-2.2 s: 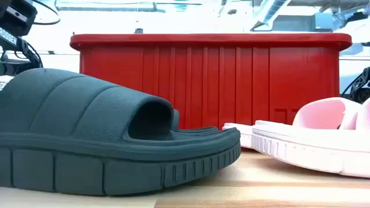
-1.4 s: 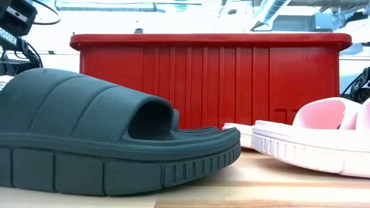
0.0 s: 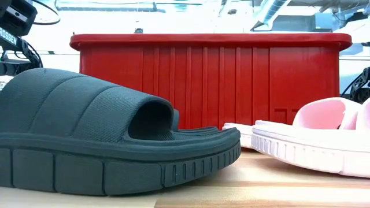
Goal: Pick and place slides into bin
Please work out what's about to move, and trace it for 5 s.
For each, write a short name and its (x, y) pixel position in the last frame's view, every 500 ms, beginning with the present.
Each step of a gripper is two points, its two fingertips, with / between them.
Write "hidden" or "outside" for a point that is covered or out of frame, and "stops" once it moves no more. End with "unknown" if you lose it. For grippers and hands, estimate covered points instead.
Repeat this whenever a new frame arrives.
robot's left gripper: outside outside outside outside outside outside outside (16, 24)/outside (1, 83)/outside (24, 96)/(13, 97) (40, 119)/(11, 123)

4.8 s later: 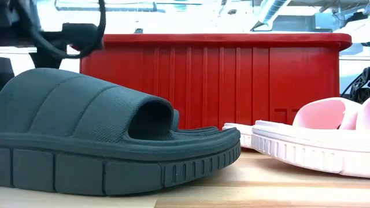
dark grey slide sandal: (119, 131) (112, 124) (115, 124) (111, 111) (107, 98) (116, 35) hidden hidden hidden (161, 38) hidden
robot's left gripper: (43, 105)/(20, 108) (51, 126)/(24, 132) (38, 137)/(13, 143) (17, 141)/(16, 141) outside outside outside outside outside (141, 19)/(141, 19) (132, 54)/(132, 54)

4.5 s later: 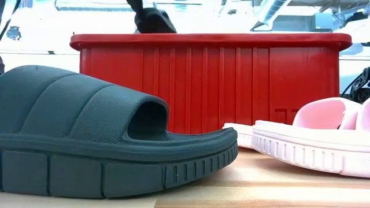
robot's left gripper: (141, 19)/(141, 19) (132, 54)/(132, 54) (134, 78)/(134, 78) (135, 93)/(135, 93) (132, 102)/(132, 102) (135, 102)/(134, 102) (134, 101)/(130, 103) (134, 81)/(128, 83) outside outside outside

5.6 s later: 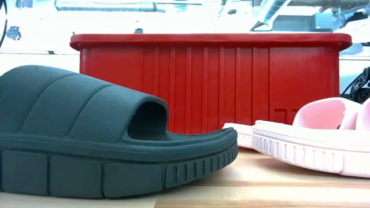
dark grey slide sandal: (92, 138) (92, 138) (92, 138) (92, 138) (92, 138) (92, 138) (96, 138) (100, 139) (96, 125) (95, 121) (85, 108)

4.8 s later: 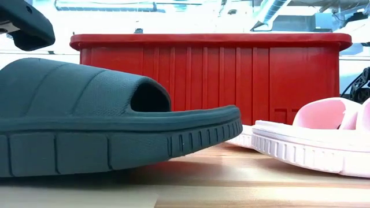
dark grey slide sandal: (95, 120) (71, 90) hidden hidden hidden (183, 2) (193, 34) hidden hidden hidden hidden
robot's left gripper: outside outside outside outside outside outside (184, 19)/(184, 19) (182, 64)/(182, 64) (176, 81)/(176, 81) (176, 94)/(176, 94) (176, 96)/(176, 96)

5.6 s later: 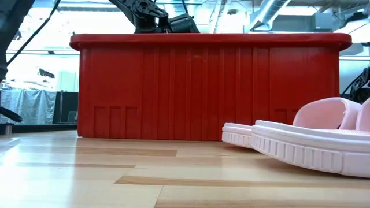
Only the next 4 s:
robot's left gripper: (179, 108)/(179, 108) (178, 108)/(178, 108) (176, 109)/(176, 109) (176, 108)/(176, 109) (177, 108)/(177, 110) (175, 105)/(175, 108) (179, 73)/(178, 75) (188, 9)/(189, 6) outside

